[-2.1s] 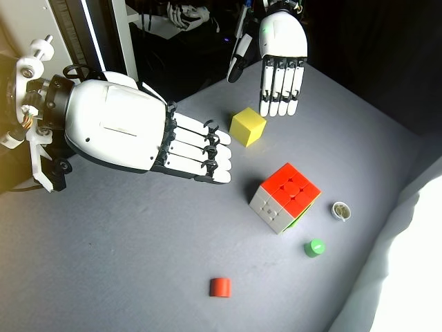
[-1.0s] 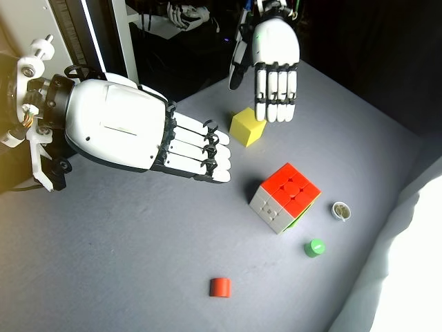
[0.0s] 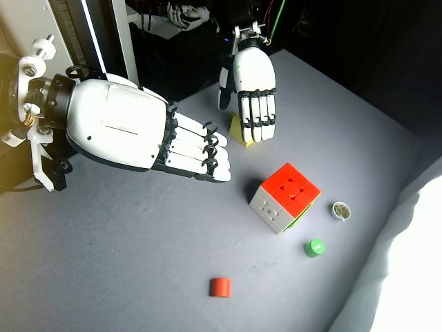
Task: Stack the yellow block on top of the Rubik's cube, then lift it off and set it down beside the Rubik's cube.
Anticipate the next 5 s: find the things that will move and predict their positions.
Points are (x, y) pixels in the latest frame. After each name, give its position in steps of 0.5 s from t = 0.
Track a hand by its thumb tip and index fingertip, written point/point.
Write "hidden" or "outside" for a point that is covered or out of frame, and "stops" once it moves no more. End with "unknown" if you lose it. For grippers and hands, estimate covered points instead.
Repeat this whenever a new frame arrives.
yellow block: (248, 127) (248, 127) (248, 127) (248, 127) (248, 126) (248, 126) (249, 126) (266, 130) (283, 133) (291, 142) (292, 155)
right robot hand: (222, 109)/(247, 141) (228, 113)/(256, 145) (229, 115)/(257, 147) (230, 121)/(258, 152) (232, 122)/(259, 152) (234, 121)/(255, 148) (237, 120)/(251, 145) (254, 120)/(271, 151) (269, 124)/(289, 155) (275, 132)/(298, 165) (277, 145)/(299, 180)

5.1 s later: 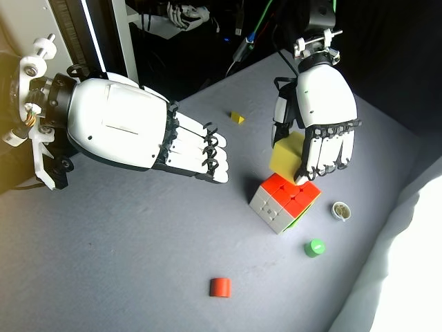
yellow block: (292, 158) (290, 167) (290, 176) (294, 178) (299, 176) (302, 177) (302, 178) (301, 180) stops
left robot hand: (173, 113)/(226, 143) (174, 113)/(226, 144) (175, 112)/(226, 145) (175, 112)/(225, 146) (175, 113)/(226, 145) (175, 113)/(225, 146) (175, 113)/(225, 146) (175, 114)/(226, 146) (175, 115)/(226, 147) (186, 126)/(234, 168) (213, 143)/(267, 196)
right robot hand: (277, 147)/(299, 183) (274, 155)/(293, 193) (274, 164)/(291, 203) (278, 165)/(294, 205) (284, 165)/(300, 204) (285, 165)/(303, 204) (285, 166)/(303, 205) (279, 169)/(312, 215) (272, 172)/(319, 223) (268, 166)/(330, 219) (274, 152)/(352, 204)

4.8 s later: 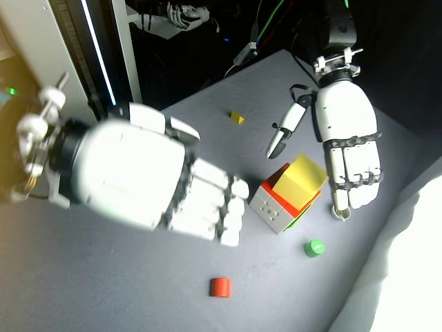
yellow block: (300, 182) (302, 182) (302, 182) hidden hidden hidden hidden (302, 182) (302, 182) (299, 179) (286, 174)
left robot hand: (199, 141)/(247, 192) (234, 146)/(297, 202) (270, 162)/(329, 195) (295, 160)/(356, 179) (295, 164)/(360, 187) (292, 168)/(359, 193) (290, 168)/(358, 191) (286, 166)/(354, 192) (286, 166)/(354, 192) (285, 166)/(337, 187) (271, 162)/(319, 180)
right robot hand: (269, 158)/(342, 212) (280, 144)/(367, 192) (276, 128)/(351, 172) (265, 117)/(328, 157) (266, 118)/(332, 148) (267, 117)/(333, 137) (264, 113)/(326, 125) (260, 114)/(322, 124) stops

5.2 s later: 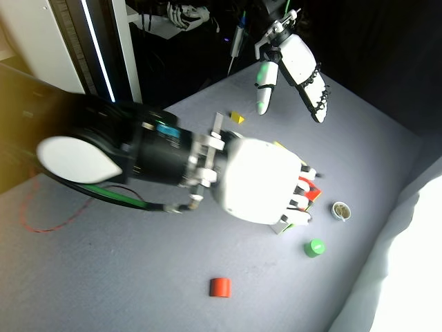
yellow block: (278, 171) (223, 160) (212, 163) (218, 154) (216, 161) (213, 169) (210, 174) stops
left robot hand: (262, 159)/(312, 177) (209, 149)/(254, 166) (198, 152)/(242, 168) (206, 143)/(247, 159) (204, 151)/(244, 167) (202, 158)/(240, 175) (199, 163)/(237, 179) (198, 163)/(236, 180) (198, 163)/(236, 180) (199, 160)/(241, 183) (199, 155)/(248, 186)
right robot hand: (261, 113)/(320, 122) (264, 113)/(323, 120) (267, 113)/(323, 119) (268, 113)/(325, 117) (268, 113)/(325, 117) (269, 113)/(325, 117) (270, 113)/(325, 117) (271, 113)/(325, 117) (271, 113)/(326, 117) (271, 113)/(328, 117) (270, 116)/(329, 124)

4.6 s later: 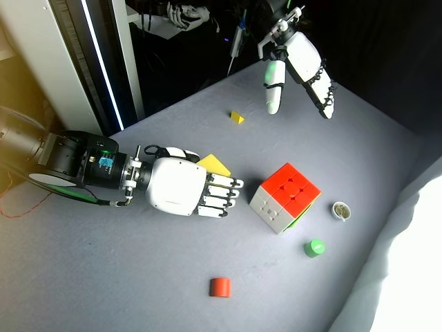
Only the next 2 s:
left robot hand: (200, 158)/(243, 184) (199, 154)/(249, 187) (201, 144)/(247, 199) (176, 138)/(231, 200) (151, 133)/(214, 200)
right robot hand: (271, 113)/(329, 118) (270, 117)/(329, 126) (251, 119)/(311, 142) (238, 110)/(299, 143) (226, 101)/(287, 144)

